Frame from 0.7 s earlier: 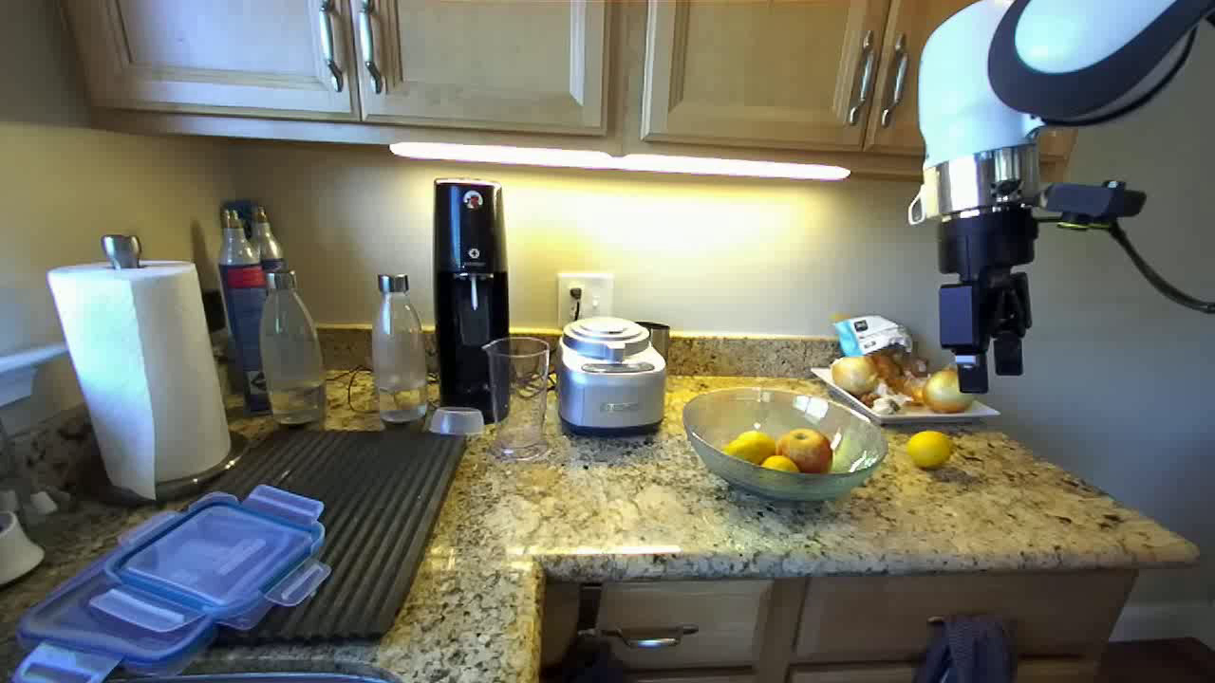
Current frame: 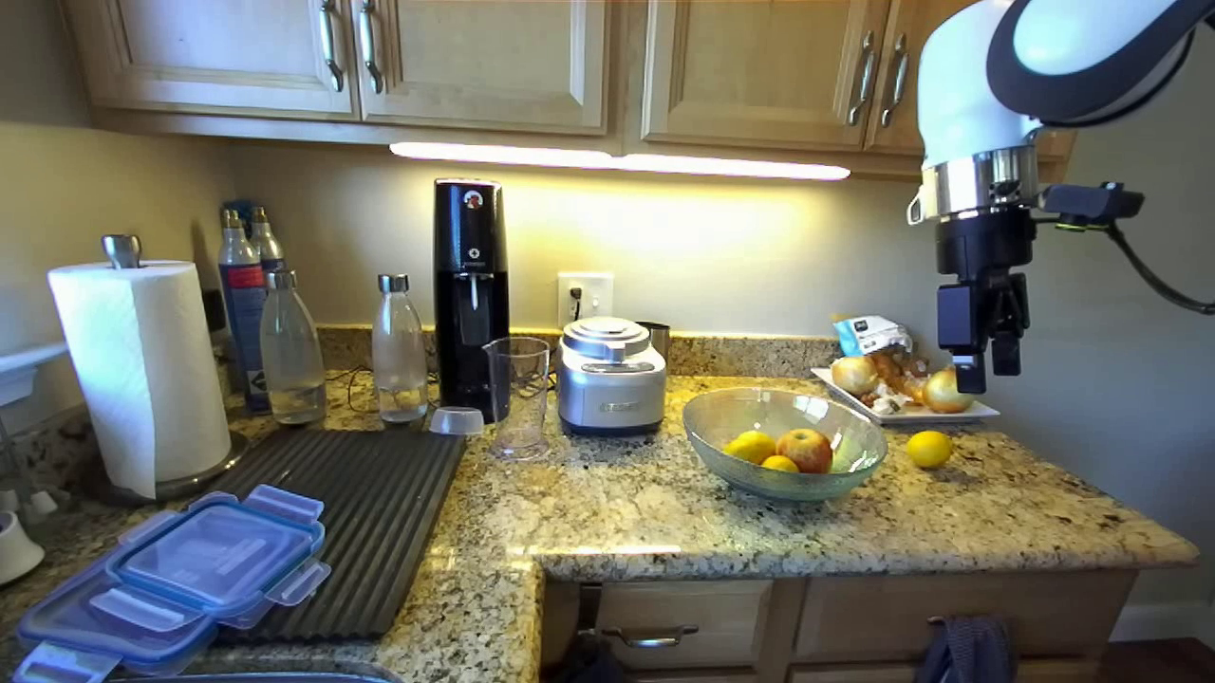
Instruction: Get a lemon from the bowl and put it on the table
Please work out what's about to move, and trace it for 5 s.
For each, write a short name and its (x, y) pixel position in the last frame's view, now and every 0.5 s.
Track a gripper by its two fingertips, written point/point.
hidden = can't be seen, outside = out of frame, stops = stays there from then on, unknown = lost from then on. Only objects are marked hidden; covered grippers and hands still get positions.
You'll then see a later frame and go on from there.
gripper: (1004, 374)/(972, 391) (942, 390)/(899, 403) (860, 401)/(806, 404) (840, 406)/(784, 407) (832, 419)/(775, 419) (814, 445)/(756, 440) (811, 459)/(751, 454) (815, 475)/(755, 475) (803, 479)/(754, 479) (797, 479)/(762, 479) (786, 459)/(751, 459)

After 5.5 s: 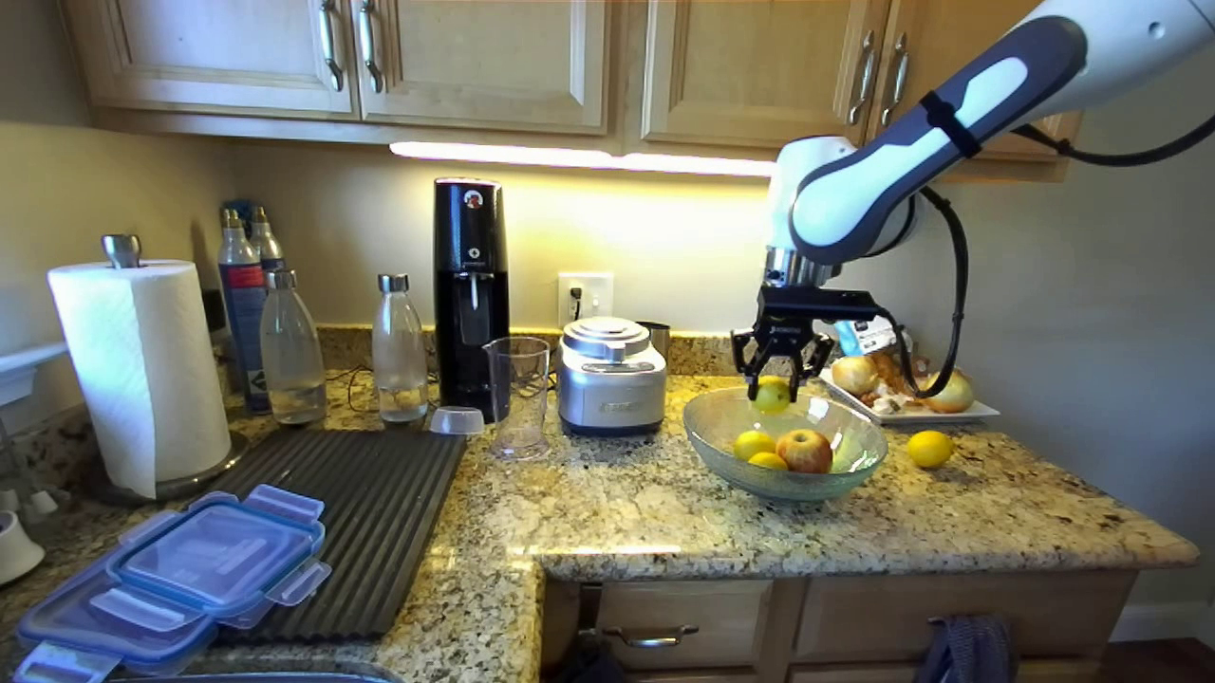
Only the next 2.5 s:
greenish-yellow lemon: (771, 397) (829, 366) (891, 390) (924, 437) (927, 471) (919, 480)
gripper: (789, 400)/(754, 399) (845, 368)/(809, 366) (914, 385)/(876, 382) (949, 441)/(910, 434) (946, 490)/(910, 475) (946, 488)/(904, 470)

